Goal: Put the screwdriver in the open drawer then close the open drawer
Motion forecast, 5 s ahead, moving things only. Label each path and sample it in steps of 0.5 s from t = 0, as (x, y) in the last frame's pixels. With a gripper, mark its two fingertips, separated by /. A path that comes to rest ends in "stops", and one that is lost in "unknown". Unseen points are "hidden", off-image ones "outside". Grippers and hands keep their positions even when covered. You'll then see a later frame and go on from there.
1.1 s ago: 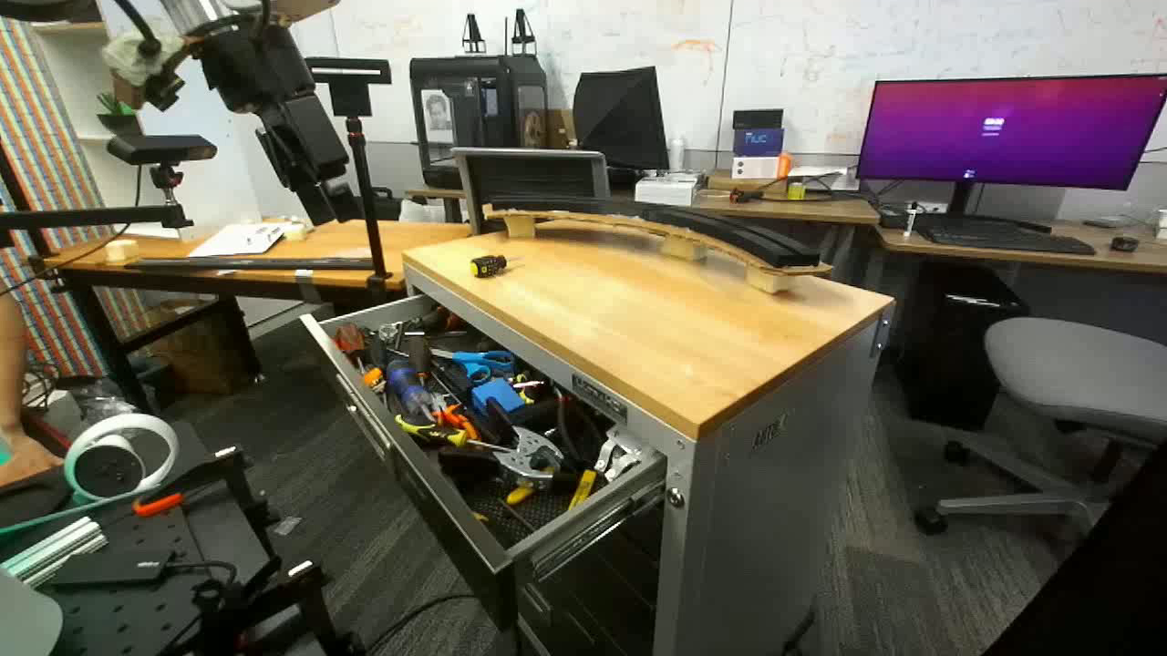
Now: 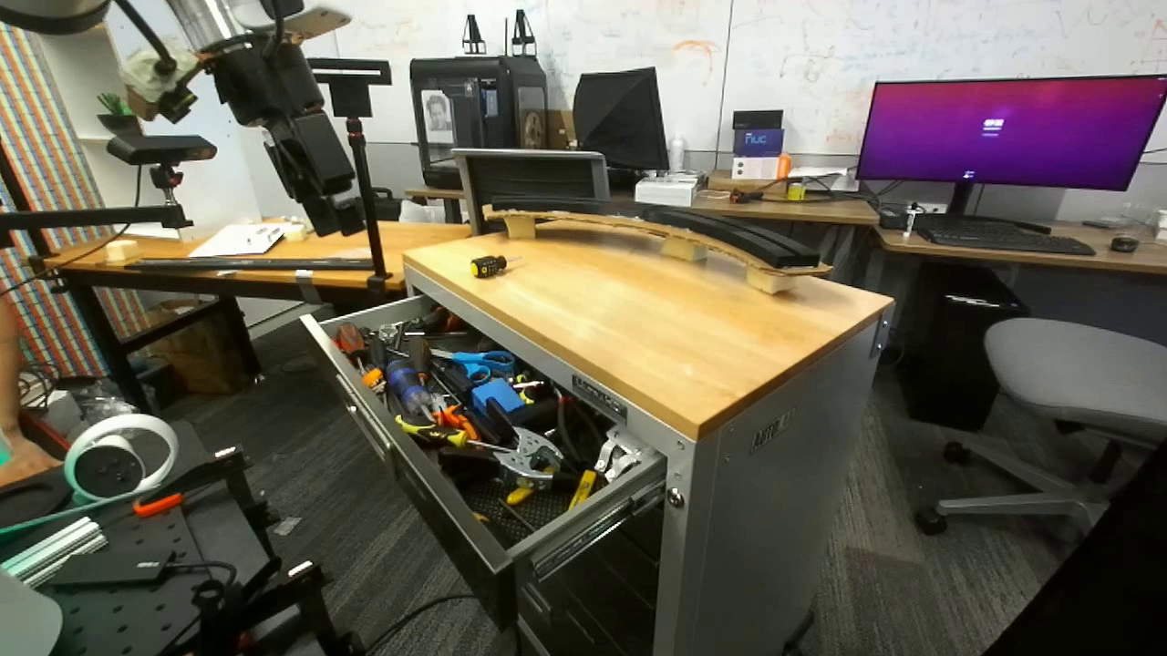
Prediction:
stubby black and yellow screwdriver: (490, 266) (490, 266) (490, 266) (490, 266) (492, 264) (495, 261) (480, 264) (413, 286) (353, 322) (345, 340) (327, 350)
wide metal tool drawer: (476, 430) (476, 430) (476, 430) (476, 430) (476, 430) (476, 430) (476, 430) (476, 430) (476, 430) (474, 432) (452, 440)
gripper: (357, 233)/(332, 236) (399, 260)/(367, 257) (445, 247)/(416, 245) (476, 258)/(452, 254) (488, 267)/(470, 262) (502, 262)/(494, 260) (490, 267)/(479, 266) (412, 300)/(398, 298) (366, 320)/(348, 318) (365, 350)/(321, 350) (331, 408)/(305, 405)

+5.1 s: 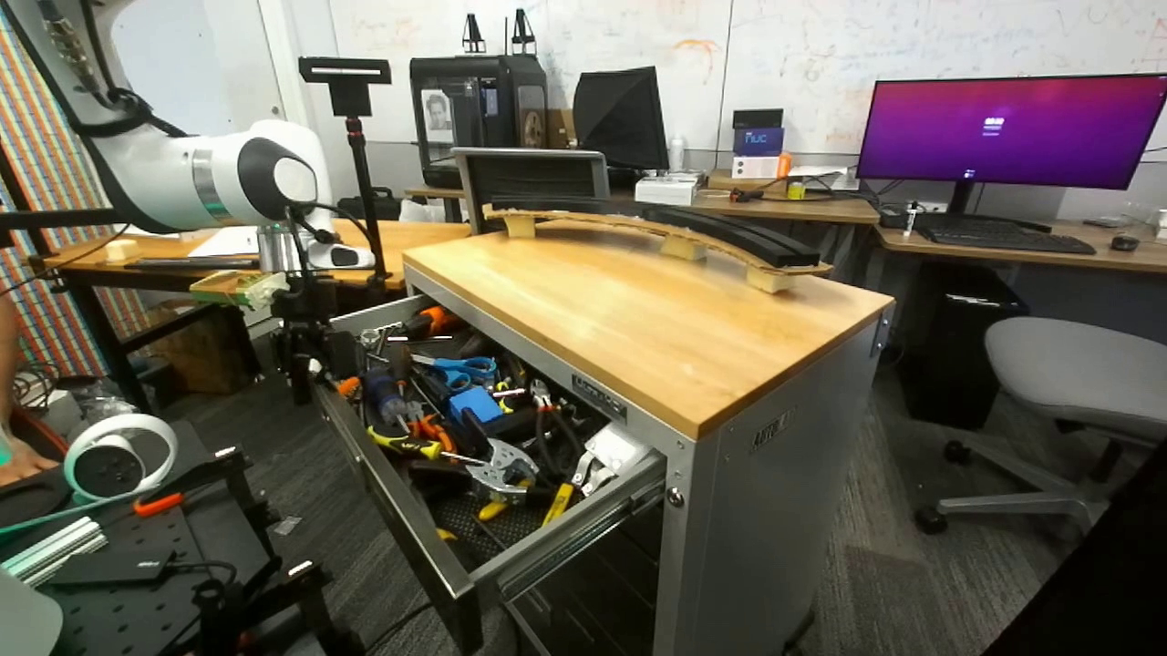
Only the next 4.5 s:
stubby black and yellow screwdriver: (325, 352) (346, 346) (364, 339) (381, 334) (413, 325) hidden hidden hidden hidden hidden
wide metal tool drawer: (449, 441) (466, 434) (482, 427) (496, 420) (517, 409) (540, 399) (550, 395) stops
gripper: (329, 409)/(307, 405) (322, 390)/(320, 389) (344, 382)/(343, 382) (364, 400)/(363, 401) (398, 381)/(396, 382) (438, 364)/(437, 365) (452, 358)/(451, 359) (447, 369)/(446, 371) (404, 347)/(399, 351) (385, 235)/(361, 244)

